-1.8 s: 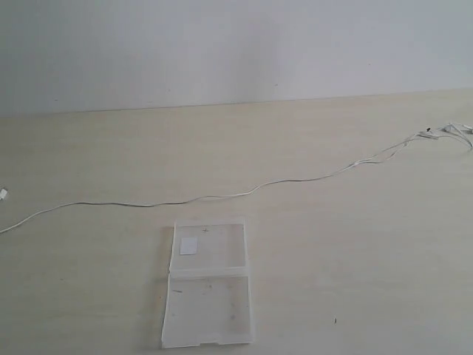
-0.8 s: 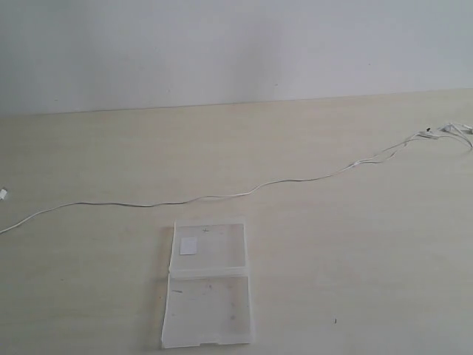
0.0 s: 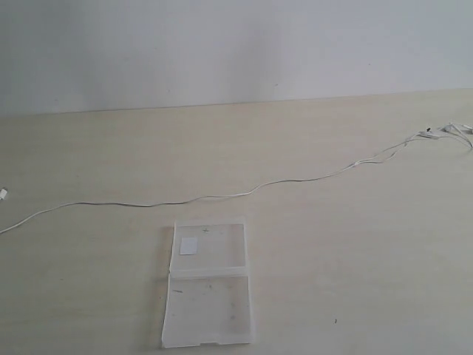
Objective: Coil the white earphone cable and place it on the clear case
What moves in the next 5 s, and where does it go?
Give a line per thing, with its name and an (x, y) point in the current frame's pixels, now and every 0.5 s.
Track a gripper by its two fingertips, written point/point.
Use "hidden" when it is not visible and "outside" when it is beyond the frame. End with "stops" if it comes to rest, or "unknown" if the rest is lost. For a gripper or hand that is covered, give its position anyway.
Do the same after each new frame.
left gripper: outside outside outside outside outside outside (171, 138)/(173, 133) (219, 133)/(221, 127) (248, 151)/(250, 143) (246, 181)/(247, 166) (246, 199)/(247, 180)

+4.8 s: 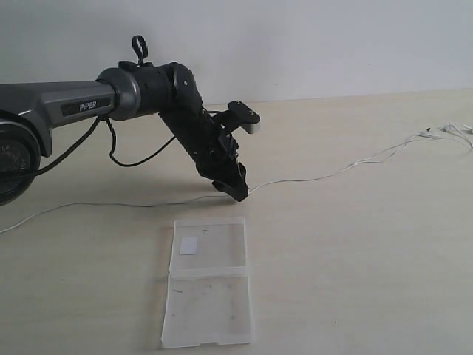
white earphone cable: (275, 181) (275, 181) (275, 181) (275, 175) (240, 137) (181, 115) (159, 115) (20, 155) (122, 122) (26, 166) (84, 132)
left gripper: (243, 198)/(244, 179) (251, 201)/(251, 181) (253, 203)/(253, 195) (253, 183)/(254, 178) (217, 64)/(220, 58) outside outside outside outside outside outside

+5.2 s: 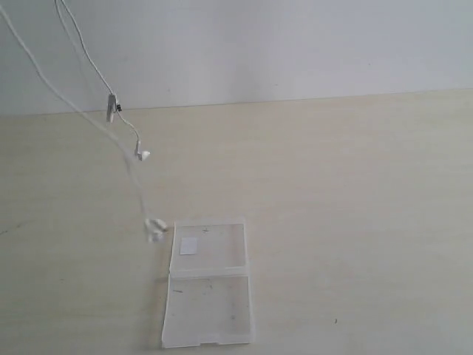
white earphone cable: (107, 118) (52, 155) (38, 150) (92, 125) (116, 127) (114, 142) (102, 150) (85, 152) (73, 154) (66, 156) (58, 150)
right gripper: outside outside (211, 22)/(215, 30) (132, 47)/(136, 54) outside outside outside outside outside outside outside

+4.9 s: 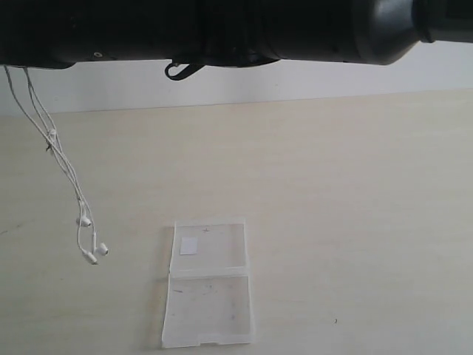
white earphone cable: (61, 157) (60, 135) (70, 126) (73, 118) (84, 125) (109, 128) (146, 130) (152, 152) (133, 150) (118, 135) (96, 137)
left gripper: outside outside outside outside outside outside outside outside (12, 91)/(4, 74) (44, 131)/(14, 94) (50, 130)/(8, 84)
right gripper: outside outside outside outside outside outside (77, 19)/(63, 6) (107, 51)/(75, 21) (94, 51)/(62, 22) (61, 31)/(32, 7) (31, 28)/(9, 7)

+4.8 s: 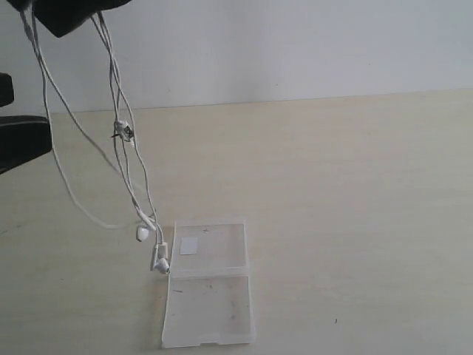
white earphone cable: (109, 135) (76, 141) (80, 141) (68, 127) (63, 123) (61, 120) (54, 117) (49, 116) (51, 114) (58, 112) (60, 111)
left gripper: (50, 135)/(12, 89) (50, 124)/(3, 77) (59, 118)/(11, 71) (80, 129)/(41, 78) (89, 128)/(53, 85) (92, 127)/(65, 93) (87, 114)/(71, 93) (79, 106)/(71, 95) (76, 107)/(70, 99) (79, 110)/(67, 98) (80, 111)/(66, 96)
right gripper: (47, 27)/(15, 4) (7, 30)/(0, 11) (5, 27)/(0, 9) (2, 15)/(0, 2) outside outside outside outside outside outside outside

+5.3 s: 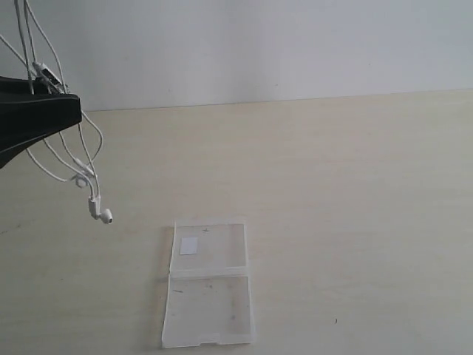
white earphone cable: (57, 111) (48, 122) (39, 123) (37, 115) (50, 101) (59, 96) (58, 111) (57, 126) (85, 151) (119, 178) (148, 189)
left gripper: (80, 109)/(67, 95) (80, 109)/(67, 96) (71, 100)/(68, 95) (66, 103)/(63, 98) (64, 101)/(61, 96) (56, 94)/(53, 89) (55, 101)/(52, 96) (54, 107)/(51, 103) (80, 132)/(77, 126) (113, 160)/(110, 154) (141, 172)/(138, 166)
right gripper: outside outside outside outside outside (154, 36)/(100, 20) (145, 63)/(133, 55) (137, 89)/(166, 91) (211, 93)/(244, 85) (306, 92)/(332, 69) (353, 96)/(374, 68)

